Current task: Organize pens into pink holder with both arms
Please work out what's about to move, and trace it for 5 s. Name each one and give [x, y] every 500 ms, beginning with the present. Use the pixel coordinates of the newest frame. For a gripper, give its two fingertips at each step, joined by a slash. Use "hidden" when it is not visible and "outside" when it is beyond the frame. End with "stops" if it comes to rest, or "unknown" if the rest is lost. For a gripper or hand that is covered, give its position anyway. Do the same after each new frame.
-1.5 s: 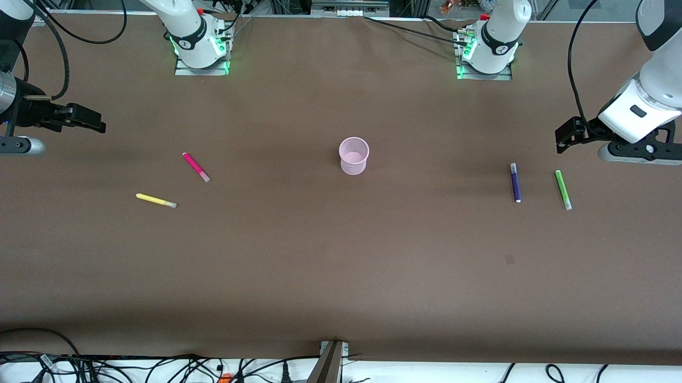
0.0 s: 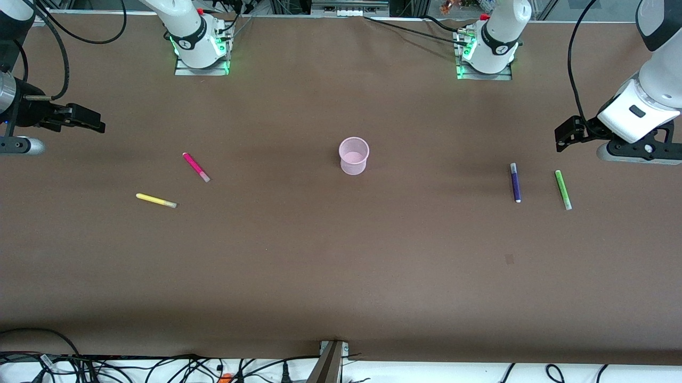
dark blue pen: [516, 183] [516, 183] [516, 183] [516, 183] [516, 183] [516, 183] [516, 183] [517, 184] hidden hidden [364, 163]
robot's left gripper: [559, 147]/[602, 150] [545, 147]/[584, 150] [520, 174]/[554, 177] [506, 189]/[536, 191] [500, 185]/[527, 188] [502, 190]/[521, 193] [507, 193]/[518, 195] [512, 197]/[518, 198] [503, 201]/[508, 203] [440, 189]/[445, 192] [368, 162]/[372, 167]
robot's right gripper: [62, 128]/[102, 129] [62, 128]/[102, 129] [67, 132]/[107, 133] [98, 158]/[132, 149] [127, 161]/[153, 142] [149, 169]/[169, 148] [165, 172]/[184, 152] [175, 169]/[194, 149] [180, 166]/[194, 152] [183, 166]/[192, 156] [185, 166]/[188, 163]

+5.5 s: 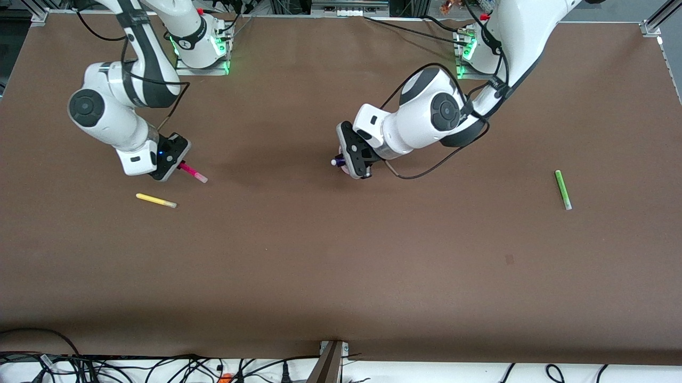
pink pen: [192, 171] [174, 179] [173, 180] [178, 178] [213, 167] [267, 150] [320, 135] [333, 132] [333, 134] [336, 137] [344, 145]
robot's left gripper: [338, 158]/[340, 164] [332, 152]/[333, 157] [332, 141]/[335, 156] [343, 130]/[351, 160] [385, 127]/[407, 151] [467, 159]/[502, 176] [545, 165]/[589, 171] [580, 156]/[625, 155] [572, 137]/[614, 136] stops
robot's right gripper: [177, 167]/[180, 163] [155, 173]/[159, 169] [154, 173]/[158, 169] [154, 172]/[158, 167] [190, 156]/[195, 152] [250, 137]/[254, 133] [306, 129]/[310, 126] [323, 128]/[325, 124] [324, 130]/[325, 127] [326, 133]/[327, 130] [335, 142]/[336, 139]

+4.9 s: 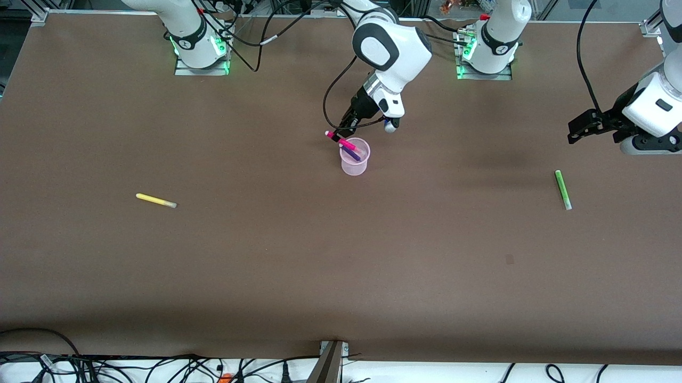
pink pen: [343, 143] [348, 153] stops
robot's right gripper: [334, 140]/[335, 137] [335, 143]/[337, 138] [329, 145]/[336, 129] [255, 140]/[282, 120] [149, 157]/[190, 141] [86, 172]/[126, 165] [83, 157]/[118, 154] [83, 149]/[118, 150] [78, 150]/[113, 150] [67, 145]/[104, 147] [63, 142]/[102, 145]

